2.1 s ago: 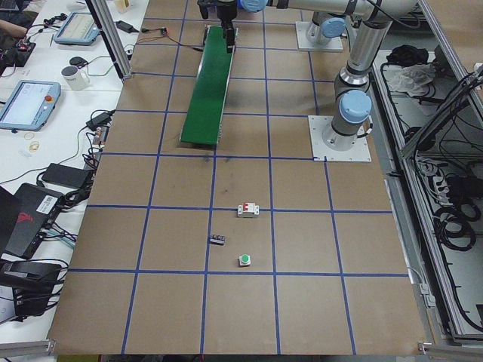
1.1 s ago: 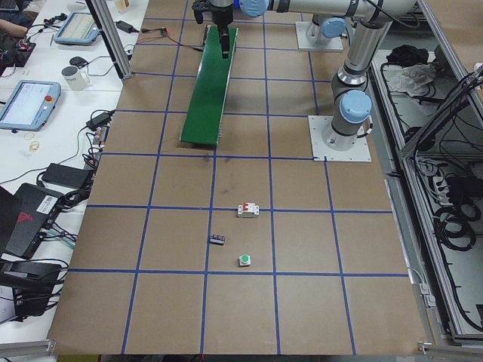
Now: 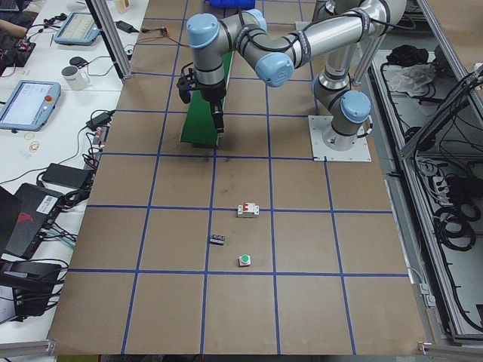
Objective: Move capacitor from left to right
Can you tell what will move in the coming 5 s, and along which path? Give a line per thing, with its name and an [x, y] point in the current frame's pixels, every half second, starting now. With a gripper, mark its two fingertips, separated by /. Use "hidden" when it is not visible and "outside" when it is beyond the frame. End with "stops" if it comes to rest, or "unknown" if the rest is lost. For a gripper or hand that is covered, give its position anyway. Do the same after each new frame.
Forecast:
dark cylindrical capacitor: [217, 240] [217, 240] [217, 240] [217, 240] [217, 240] [217, 240] [217, 240] [217, 240] [217, 241] [212, 224] [203, 187]
robot's left gripper: [221, 129]/[218, 110] [219, 166]/[216, 145] [218, 211]/[216, 187] [216, 236]/[216, 213] [214, 243]/[216, 220] [213, 244]/[219, 222] [211, 248]/[217, 226] [214, 251]/[219, 229] [217, 247]/[219, 237] [217, 241]/[218, 232] [214, 212]/[215, 204]

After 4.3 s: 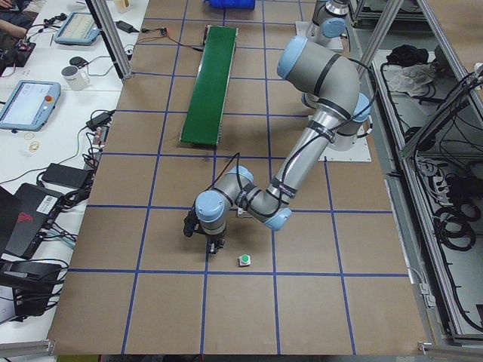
dark cylindrical capacitor: [217, 242] [207, 205] [198, 168] [190, 132] [193, 117] [196, 114] [198, 114] [199, 111] [200, 108] [201, 101] [203, 93]
robot's left gripper: [217, 245]/[219, 237] [217, 230]/[218, 221] [205, 187]/[206, 179] [192, 138]/[193, 132] [193, 117]/[195, 111] [200, 120]/[202, 114] [199, 122]/[201, 117] [199, 117]/[201, 110] [208, 101]/[209, 85] [220, 80]/[221, 65] [229, 66]/[230, 51]
robot's right gripper: outside outside outside outside outside outside outside outside outside [222, 1]/outside [215, 27]/[218, 17]

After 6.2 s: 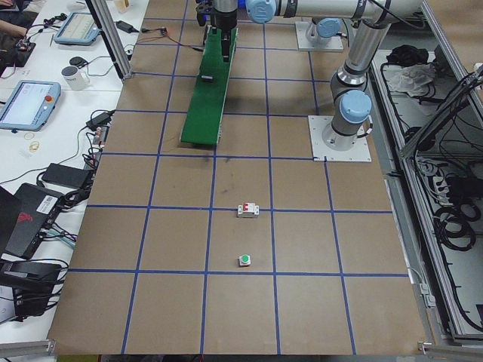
dark cylindrical capacitor: [207, 78] [208, 72] [210, 66] [211, 61] [212, 56] [213, 51] [214, 46] [215, 43] hidden hidden hidden
robot's right gripper: [216, 35]/[219, 30] [215, 38]/[218, 33] [216, 40]/[218, 35] [216, 40]/[217, 35] [216, 42]/[217, 37] [215, 44]/[218, 38] [215, 44]/[218, 37] [216, 43]/[219, 36] [219, 42]/[221, 37] [219, 21]/[220, 18] outside

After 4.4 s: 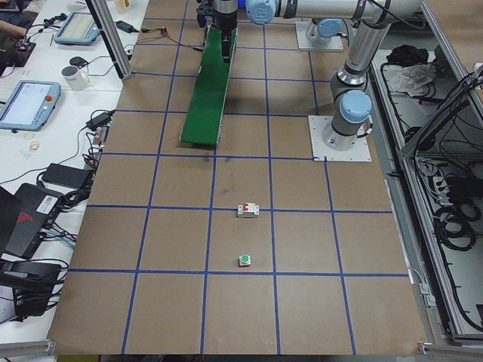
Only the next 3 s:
robot's right gripper: [219, 29]/[220, 26] outside outside outside outside outside [232, 2]/outside

